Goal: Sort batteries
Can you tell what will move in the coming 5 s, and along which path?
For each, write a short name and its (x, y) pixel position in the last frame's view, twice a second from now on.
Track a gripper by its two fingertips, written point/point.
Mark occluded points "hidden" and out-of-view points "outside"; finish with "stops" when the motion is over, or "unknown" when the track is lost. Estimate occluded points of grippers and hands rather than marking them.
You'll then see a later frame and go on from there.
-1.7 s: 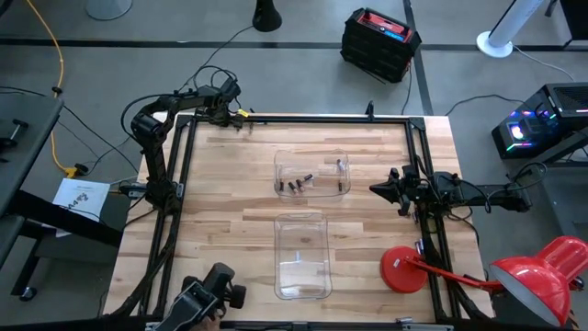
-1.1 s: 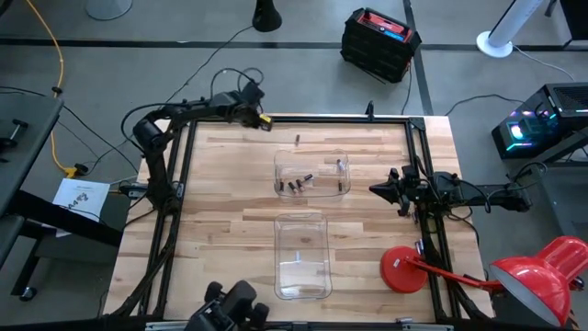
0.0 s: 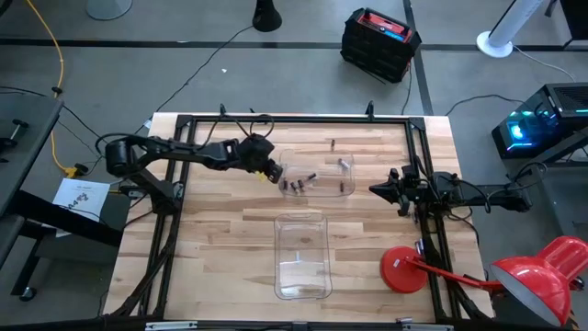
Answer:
clear plastic tray: (316, 174) (321, 174) (325, 174) (329, 174) stops
thin dark battery: (333, 144) (337, 145) (342, 146) (345, 146) (345, 146) (345, 146) (345, 146) (345, 146) (345, 146) (345, 146) hidden
robot's left gripper: (280, 168)/(280, 168) (270, 167)/(274, 170) (274, 171)/(281, 174) (264, 172)/(264, 172) (294, 166)/(294, 166) (281, 143)/(284, 148) (251, 143)/(253, 146) (250, 128)/(254, 130) (252, 130)/(255, 133) (256, 139)/(258, 142) (255, 134)/(257, 138)
robot's right gripper: (369, 189)/(369, 189) (369, 189)/(369, 189) (369, 189)/(369, 189) (369, 189)/(369, 189) (369, 189)/(369, 189) (369, 189)/(369, 189) (381, 158)/(381, 158) (380, 124)/(380, 124) (349, 132)/(354, 131) (343, 148)/(351, 147) (343, 148)/(347, 147)

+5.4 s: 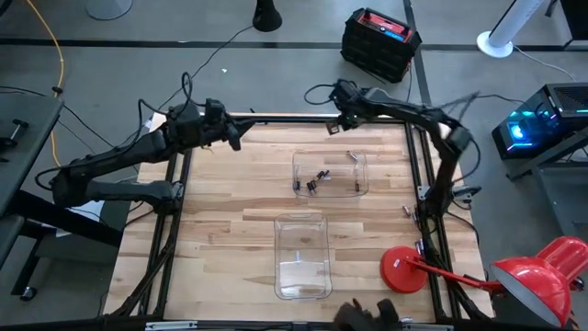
robot's left gripper: (252, 118)/(255, 121) (265, 120)/(268, 122) (257, 116)/(260, 118) (262, 120)/(262, 120) (259, 128)/(259, 128) (258, 114)/(258, 114) (252, 122)/(252, 122) (247, 127)/(251, 131) (249, 137)/(252, 140) (259, 146)/(259, 147) (294, 204)/(293, 204)
robot's right gripper: (344, 126)/(345, 126) (326, 168)/(327, 168) (339, 169)/(346, 163) (342, 167)/(350, 163) (353, 152)/(361, 148) (357, 145)/(366, 142) (357, 144)/(365, 141) (356, 144)/(365, 141) (353, 146)/(361, 143) (354, 144)/(362, 141) (354, 140)/(363, 136)

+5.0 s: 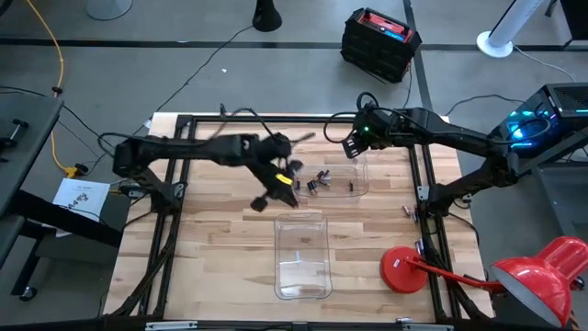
clear plastic tray: (331, 174) (331, 174) (329, 174) (323, 173) (307, 169) (296, 166) stops
thin dark battery: (324, 184) (324, 184) (323, 184) (319, 183) (305, 182) (295, 184) stops
long silver battery: hidden hidden hidden hidden hidden hidden hidden hidden (308, 227) hidden (311, 292)
robot's left gripper: (294, 204)/(293, 204) (297, 233)/(294, 235) (287, 207)/(282, 214) (267, 145)/(266, 150) (246, 144)/(247, 147) (246, 141)/(247, 143) (248, 133)/(248, 135) (247, 125)/(248, 128) (246, 130)/(247, 133) (254, 138)/(255, 140) (263, 147)/(263, 150)
robot's right gripper: (354, 140)/(363, 136) (354, 140)/(361, 136) (367, 162)/(375, 158) (369, 180)/(374, 179) (347, 160)/(350, 159) (345, 158)/(353, 153) (362, 168)/(363, 167) (330, 193)/(331, 192) (307, 238)/(309, 237) (327, 252)/(329, 240) (382, 325)/(382, 310)

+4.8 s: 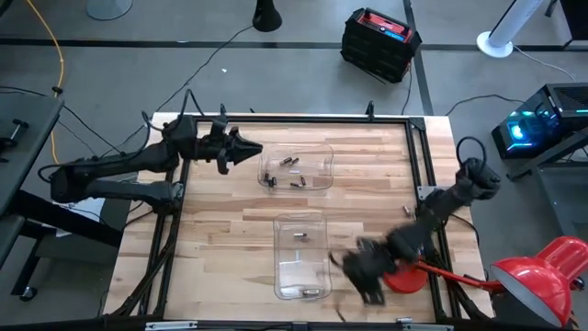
robot's left gripper: (262, 147)/(262, 149) (263, 147)/(263, 150) (263, 147)/(263, 150) (259, 131)/(258, 134) stops
robot's right gripper: (362, 291)/(360, 276) outside/(400, 322) (404, 324)/(406, 318) (378, 274)/(378, 273) (316, 242)/(317, 239) (343, 217)/(352, 207) (395, 215)/(406, 209) (398, 213)/(407, 206) (410, 216)/(416, 210) (405, 215)/(409, 211) (389, 214)/(389, 214)

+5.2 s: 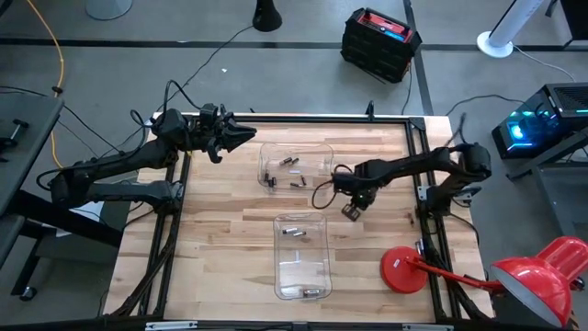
robot's right gripper: (360, 206)/(360, 206) (309, 224)/(309, 223) (315, 243)/(320, 236) (385, 230)/(393, 224) (400, 223)/(405, 219) (413, 218)/(413, 218) (417, 215)/(417, 215) (413, 213)/(413, 213) (398, 211)/(398, 211) (411, 226)/(411, 226) (416, 231)/(416, 231)

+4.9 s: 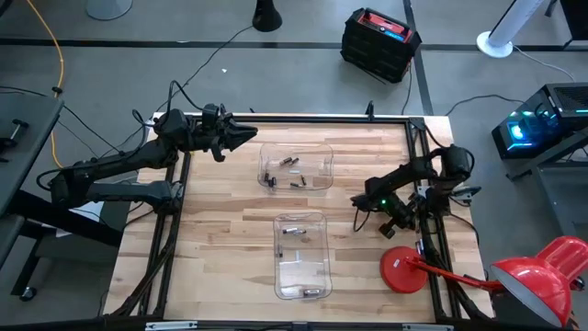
robot's left gripper: (257, 130)/(256, 132) (257, 130)/(256, 133) (258, 132)/(257, 136) (259, 134)/(258, 138) (258, 133)/(258, 136) (225, 177)/(228, 179) (212, 183)/(216, 184) (203, 170)/(203, 170) (196, 193)/(196, 193) (187, 174)/(187, 174) (187, 179)/(187, 179)
robot's right gripper: (414, 230)/(414, 230) (417, 231)/(417, 231) (423, 224)/(423, 224) (409, 218)/(409, 218) (372, 209)/(372, 209) (336, 200)/(336, 200) (336, 197)/(336, 197) stops

